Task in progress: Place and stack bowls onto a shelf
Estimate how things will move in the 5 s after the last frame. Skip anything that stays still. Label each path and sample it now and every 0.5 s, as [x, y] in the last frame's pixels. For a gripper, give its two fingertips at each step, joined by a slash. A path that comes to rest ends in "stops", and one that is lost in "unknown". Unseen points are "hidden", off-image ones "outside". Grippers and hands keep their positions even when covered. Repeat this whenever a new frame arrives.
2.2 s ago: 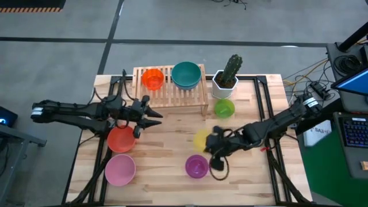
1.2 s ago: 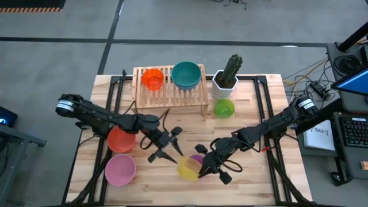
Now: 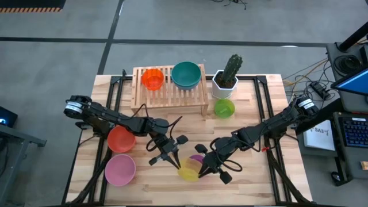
yellow bowl: [190, 169] [191, 164] [181, 149] [160, 99] [150, 75] stops
robot's left gripper: [180, 168]/[180, 168] [180, 167]/[180, 167] [174, 161]/[174, 161] [157, 110]/[157, 110] [152, 84]/[152, 84] [154, 82]/[154, 82] [154, 81]/[154, 82] [154, 80]/[154, 83] [154, 79]/[154, 79] [155, 83]/[155, 83] [154, 86]/[154, 86]
robot's right gripper: [197, 176]/[197, 176] [197, 175]/[194, 172] [203, 172]/[198, 165] [205, 170]/[201, 164] [205, 171]/[201, 164] [205, 171]/[201, 164] [205, 171]/[201, 164] [205, 171]/[201, 164] [203, 169]/[199, 162] [203, 169]/[199, 162] [199, 164]/[196, 156]

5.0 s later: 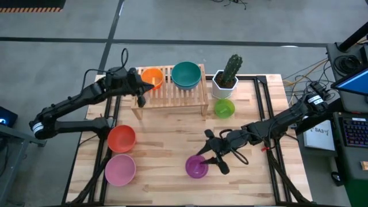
lime green bowl: [224, 108] [224, 108] [224, 108] [224, 108] [224, 108] [222, 111] [218, 115] [204, 133] [193, 154] [187, 156] [186, 158]
robot's left gripper: [154, 86]/[154, 86] [154, 108]/[154, 108] [157, 124]/[157, 124] [157, 123]/[157, 123] [157, 123]/[157, 123] [157, 123]/[157, 123] [157, 122]/[157, 122] [164, 126]/[164, 126] [178, 135]/[175, 141] [182, 149]/[177, 153] [178, 156]/[177, 156]
robot's right gripper: [199, 164]/[196, 156] [193, 152]/[194, 146] [211, 127]/[215, 123] [216, 116]/[219, 111] [215, 117]/[218, 113] [218, 115]/[219, 115] [214, 119]/[214, 119] [202, 146]/[202, 146] [196, 163]/[196, 163] [192, 166]/[192, 166] [192, 165]/[192, 165]

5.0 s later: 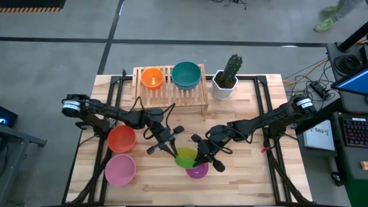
lime green bowl: [186, 158] [185, 152] [185, 147] [164, 106] [149, 73] [151, 74] stops
robot's left gripper: [178, 156]/[177, 156] [178, 156]/[178, 156] [175, 152]/[175, 152] [161, 117]/[161, 117] [151, 82]/[151, 82] [155, 82]/[155, 82] [154, 80]/[154, 83] [157, 94]/[157, 99] [156, 112]/[155, 117] [155, 115]/[154, 121] [156, 120]/[155, 125]
robot's right gripper: [192, 165]/[192, 165] [191, 163]/[188, 159] [196, 159]/[192, 153] [202, 152]/[200, 145] [200, 154]/[198, 148] [199, 155]/[198, 148] [199, 155]/[198, 148] [197, 150]/[198, 145] [202, 156]/[205, 152] [200, 160]/[202, 157] [200, 158]/[200, 157]

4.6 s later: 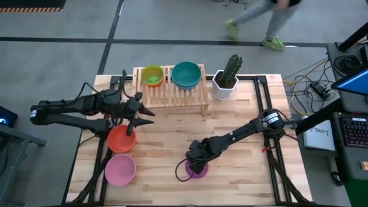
purple bowl: [197, 166] [194, 165] [186, 145] [182, 139] [181, 139] [178, 142] [167, 120] [154, 91] [147, 73] [149, 72] [150, 72]
robot's left gripper: [155, 116]/[154, 122] [158, 121]/[156, 127] [172, 133]/[172, 138] [176, 131]/[176, 136] [176, 130]/[177, 134] [176, 132]/[176, 132] [168, 128]/[168, 128] [144, 79]/[144, 79] [140, 63]/[140, 63] [144, 63]/[144, 63] [144, 61]/[146, 64]
robot's right gripper: [200, 160]/[202, 157] [199, 154]/[199, 154] [191, 134]/[191, 134] [188, 130]/[188, 130] [187, 129]/[187, 129] [184, 131]/[186, 128] [185, 128]/[189, 122] [188, 128]/[192, 122] stops

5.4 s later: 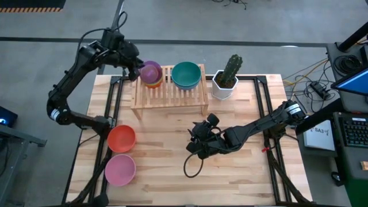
red bowl: [121, 139] [121, 139] [121, 139] [121, 139] [121, 139] [121, 139] [130, 133] [154, 132] [169, 85] [178, 66] [182, 67]
robot's left gripper: [144, 63]/[145, 65] [143, 69]/[143, 69] [145, 100]/[145, 100] [137, 135]/[137, 135] [134, 137]/[135, 138] [133, 138]/[137, 143] [137, 142]/[137, 142] [148, 153]/[148, 153] [168, 101]/[168, 101] [177, 80]/[177, 80] [179, 81]/[179, 81]
robot's right gripper: [189, 129]/[193, 123] [189, 130]/[193, 124] [192, 132]/[196, 126] [193, 132]/[198, 126] [194, 134]/[198, 128] [194, 135]/[198, 129] [194, 135]/[198, 129] [196, 136]/[200, 130] [205, 148]/[208, 141] stops

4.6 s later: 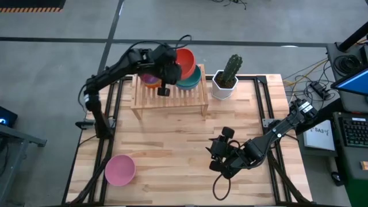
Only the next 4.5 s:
red bowl: [180, 64] [183, 68] [186, 71] stops
robot's left gripper: [178, 79]/[178, 79] [180, 82]/[180, 82] [183, 79]/[182, 82] [189, 79]/[188, 82] [187, 78]/[187, 78] [187, 82]/[187, 82] [190, 94]/[190, 94] [180, 102]/[180, 102] [162, 111]/[162, 111] [156, 112]/[156, 112]
robot's right gripper: [206, 147]/[209, 140] [207, 147]/[209, 140] [207, 146]/[209, 139] [206, 145]/[209, 138] [206, 145]/[209, 138] [206, 145]/[209, 138] [206, 144]/[209, 138] [203, 128]/[203, 127] [190, 79]/[190, 79] [193, 69]/[193, 69]

